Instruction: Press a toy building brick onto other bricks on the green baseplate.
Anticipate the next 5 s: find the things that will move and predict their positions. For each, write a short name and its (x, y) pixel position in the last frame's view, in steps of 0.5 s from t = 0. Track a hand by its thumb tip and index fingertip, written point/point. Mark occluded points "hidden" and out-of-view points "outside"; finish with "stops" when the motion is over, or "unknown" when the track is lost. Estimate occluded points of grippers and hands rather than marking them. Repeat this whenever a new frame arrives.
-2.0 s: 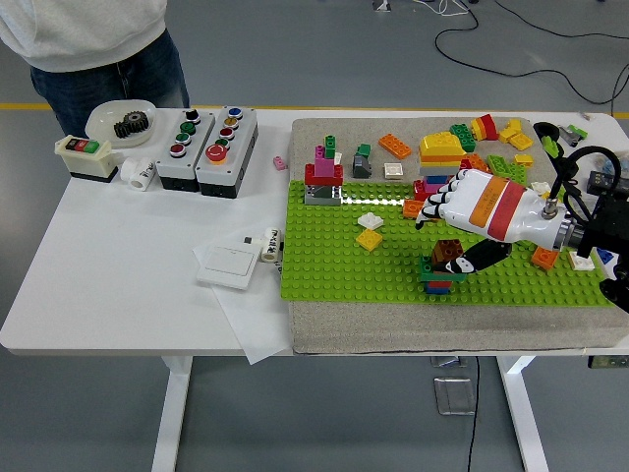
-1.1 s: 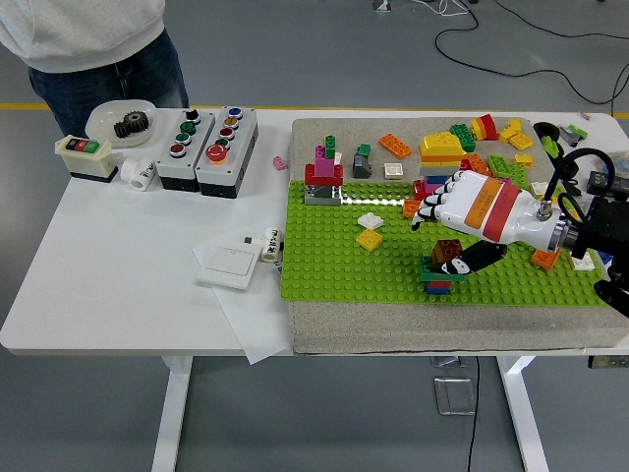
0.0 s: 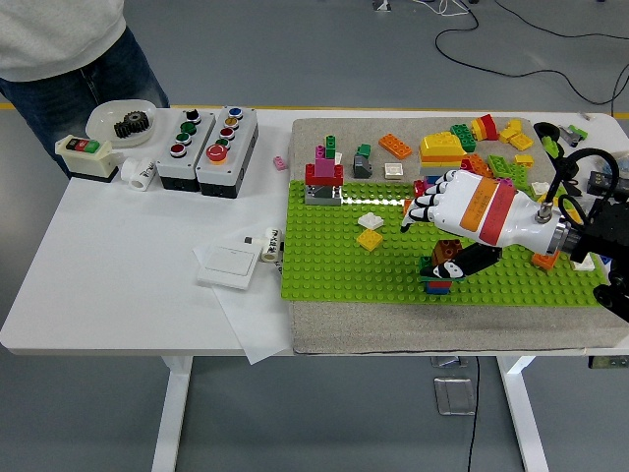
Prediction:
white robot hand: (422, 271)/(403, 231) (436, 269)/(419, 230) (444, 268)/(428, 229) (442, 266)/(427, 228) (441, 264)/(426, 224) (439, 269)/(422, 229) (444, 242)/(438, 196) (456, 233)/(459, 196) (458, 239)/(464, 208) (457, 251)/(462, 223) (451, 265)/(455, 241)

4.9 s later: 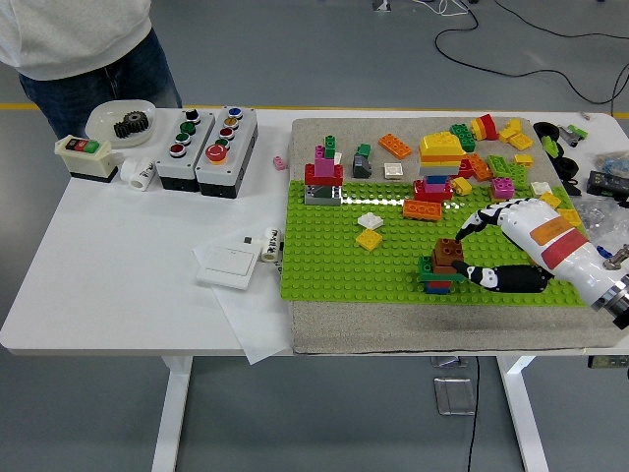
white robot hand: (453, 264)/(457, 239) (445, 273)/(449, 247) (443, 276)/(446, 250) (440, 280)/(443, 254) (436, 281)/(439, 254) (433, 280)/(436, 254) (432, 281)/(435, 256) (432, 281)/(435, 257) (431, 280)/(434, 255) (429, 278)/(432, 253) (422, 276)/(425, 251)

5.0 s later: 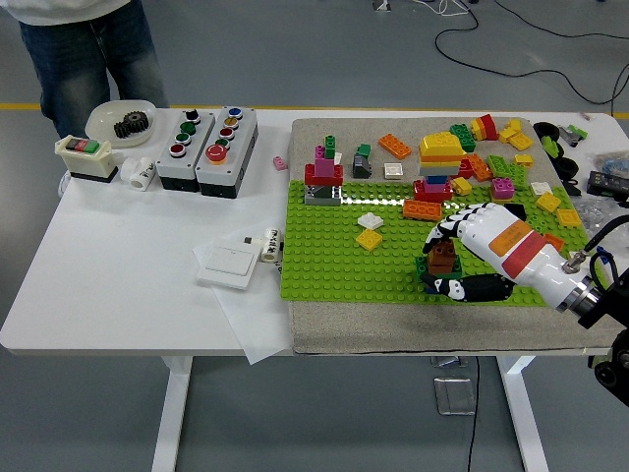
white robot hand: (422, 276)/(425, 251) (420, 278)/(423, 254) (422, 279)/(425, 254) (424, 274)/(427, 249) (426, 279)/(429, 254) (428, 282)/(431, 257) (431, 282)/(434, 257) (433, 272)/(438, 248) (436, 277)/(440, 252) stops
human hand on the right: outside outside outside (418, 35)/(421, 41) (444, 190)/(449, 210) (460, 272)/(461, 309) (461, 254)/(453, 305) (480, 224)/(492, 250) (450, 99)/(462, 109) (306, 80)/(320, 84) (171, 52)/(180, 60)
human hand on the left: outside outside outside outside outside (273, 24)/(267, 29) (275, 31)/(270, 36) (273, 38)/(269, 43) (250, 45)/(244, 49) (178, 42)/(172, 48) (153, 27)/(155, 39)

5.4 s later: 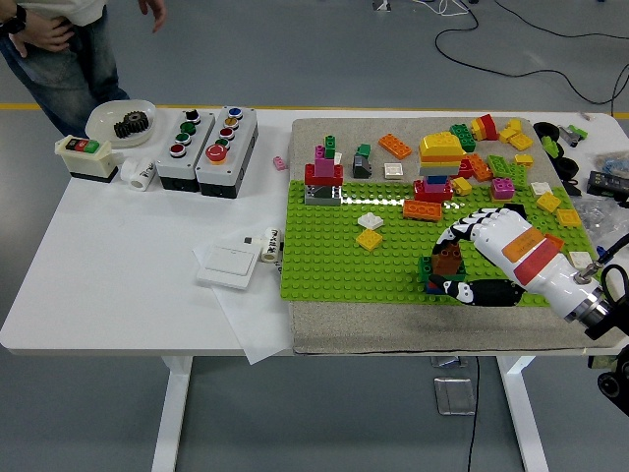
white robot hand: (429, 277)/(433, 252) (425, 286)/(429, 261) (426, 287)/(429, 262) (426, 287)/(429, 262) (433, 279)/(437, 254) (451, 257)/(457, 232) (499, 210)/(512, 178) (559, 188)/(577, 147) (576, 218)/(590, 179) (560, 232)/(572, 199) (539, 243)/(550, 207)
human hand on the right: (69, 22)/(73, 34) (20, 8)/(4, 26) outside outside outside outside outside outside outside outside outside

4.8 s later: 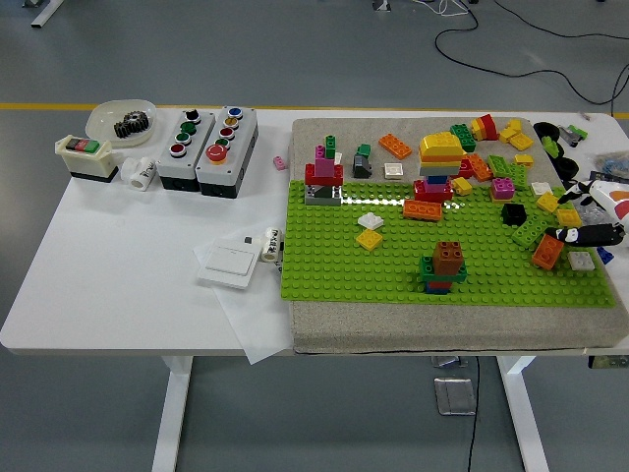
white robot hand: (545, 231)/(558, 202) (532, 259)/(542, 216) (530, 272)/(540, 225) (529, 268)/(540, 221) (528, 260)/(541, 216) (532, 231)/(550, 197) (560, 189)/(568, 180) (589, 168)/(580, 175) (594, 166)/(580, 175) (601, 160)/(585, 169) (607, 156)/(589, 165)

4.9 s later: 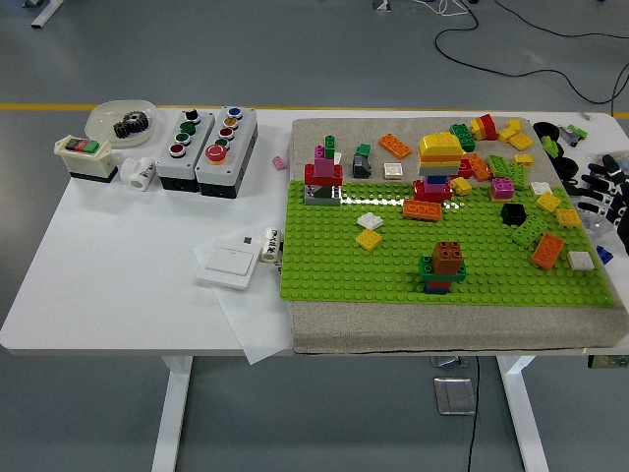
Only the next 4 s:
white robot hand: (606, 156)/(589, 165) (611, 154)/(592, 164) (607, 158)/(590, 168) (609, 160)/(591, 171) (601, 160)/(581, 171) (599, 153)/(579, 164) (596, 149)/(578, 160) (600, 145)/(580, 155) (601, 144)/(581, 153)

